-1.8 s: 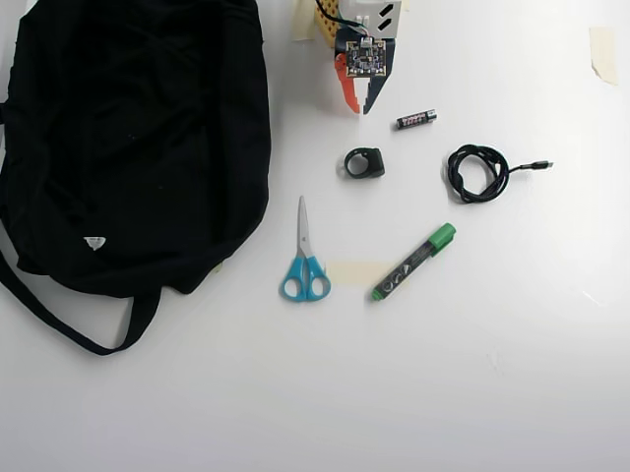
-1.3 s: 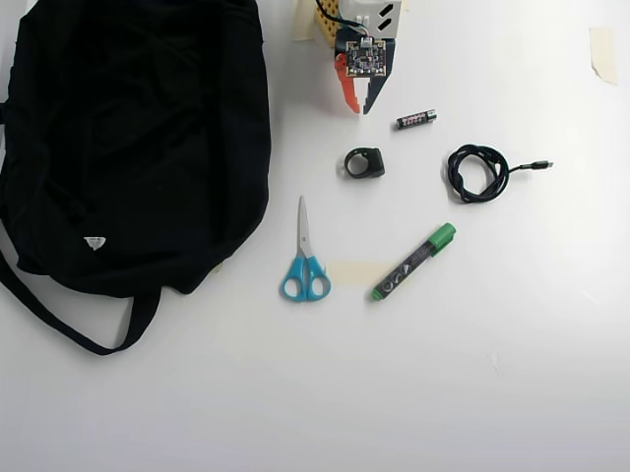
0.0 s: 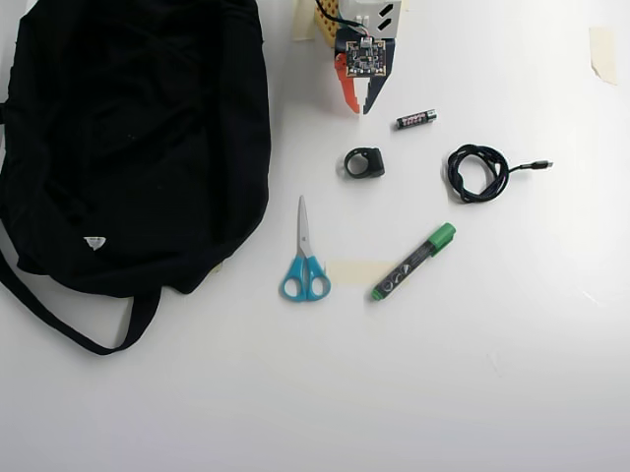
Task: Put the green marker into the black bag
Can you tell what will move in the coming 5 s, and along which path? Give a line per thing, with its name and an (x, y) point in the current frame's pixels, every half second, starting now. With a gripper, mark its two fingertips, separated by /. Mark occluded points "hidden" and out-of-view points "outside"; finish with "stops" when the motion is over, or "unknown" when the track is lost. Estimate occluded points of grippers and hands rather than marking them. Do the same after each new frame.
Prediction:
gripper: (365, 115)/(365, 115) (365, 115)/(365, 115) (368, 123)/(368, 123) (384, 136)/(384, 136) (398, 162)/(398, 162) (381, 204)/(381, 204) (380, 225)/(380, 225) (363, 256)/(363, 256) (362, 264)/(362, 264) (385, 256)/(385, 256) (395, 215)/(395, 215)

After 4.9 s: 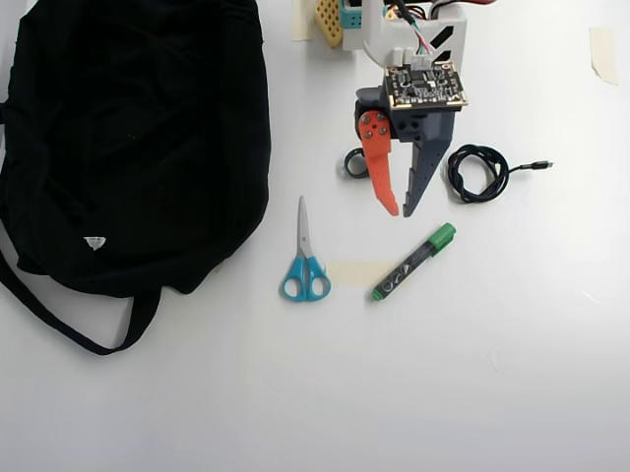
gripper: (400, 221)/(400, 221) (381, 195)/(381, 195) (381, 191)/(381, 191) (380, 191)/(379, 191) (397, 190)/(397, 190) (418, 187)/(418, 187) (436, 184)/(436, 184) (463, 189)/(462, 189) (466, 200)/(466, 200) (458, 194)/(458, 194) (467, 218)/(467, 218)

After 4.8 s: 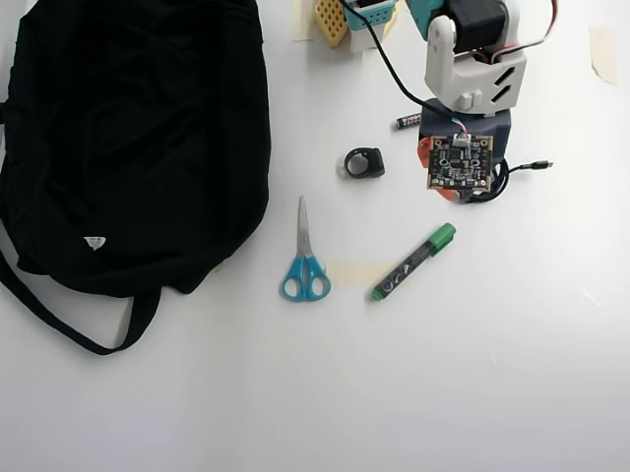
gripper: (463, 208)/(463, 208) (464, 220)/(464, 220) (447, 213)/(447, 213) (450, 231)/(450, 231) (452, 233)/(452, 233) (454, 236)/(454, 237) (456, 251)/(444, 262) (451, 248)/(439, 258) (448, 248)/(429, 263) stops

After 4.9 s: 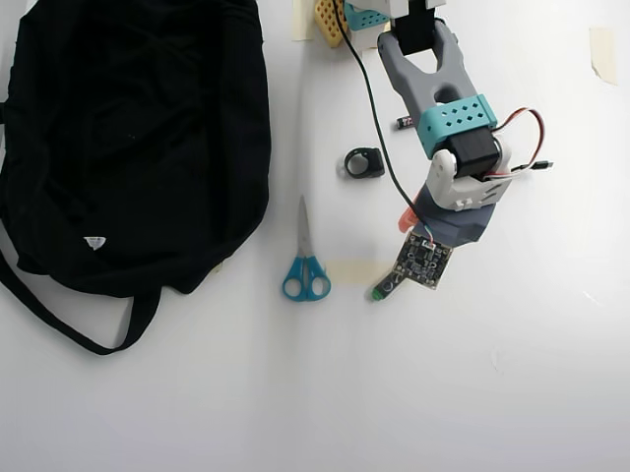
gripper: (449, 252)/(430, 266) (444, 266)/(425, 280) (429, 263)/(409, 276) (441, 268)/(422, 283) (445, 266)/(427, 281) (443, 265)/(425, 279) (442, 266)/(425, 281) (442, 274)/(425, 288) (439, 279)/(421, 293) (433, 279)/(415, 293) (433, 279)/(412, 295)

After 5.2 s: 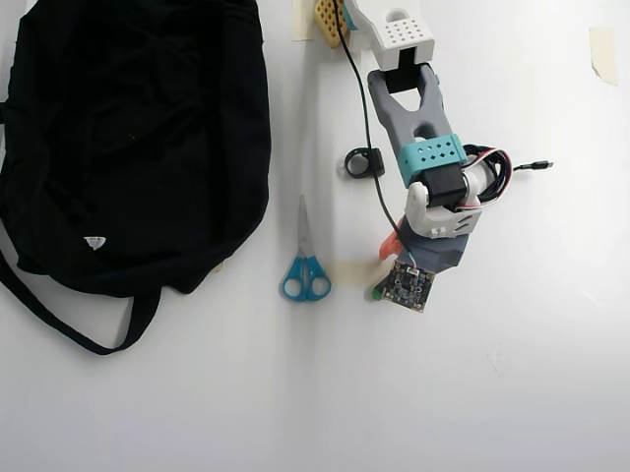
gripper: (433, 279)/(411, 296) (433, 279)/(410, 296) (432, 278)/(409, 296) (426, 274)/(404, 290) (428, 273)/(406, 290) (428, 273)/(410, 287) (427, 268)/(410, 281) (426, 266)/(412, 277) (426, 265)/(418, 271) stops

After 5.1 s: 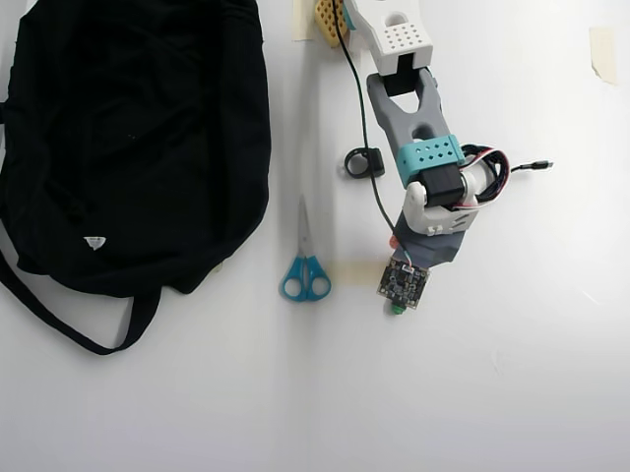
green marker: (417, 265) (417, 265) (420, 265) (424, 255) (425, 250) (426, 247) (416, 245) (405, 238) (402, 230) (386, 214) (370, 197)
gripper: (425, 265)/(421, 268) (425, 265)/(421, 268) (427, 265)/(423, 269) (433, 260)/(428, 264) (433, 253)/(429, 257) (435, 253)/(431, 257) (422, 250)/(418, 255) (412, 247)/(408, 251) (408, 235)/(403, 240) (409, 217)/(404, 221) (386, 208)/(380, 212)

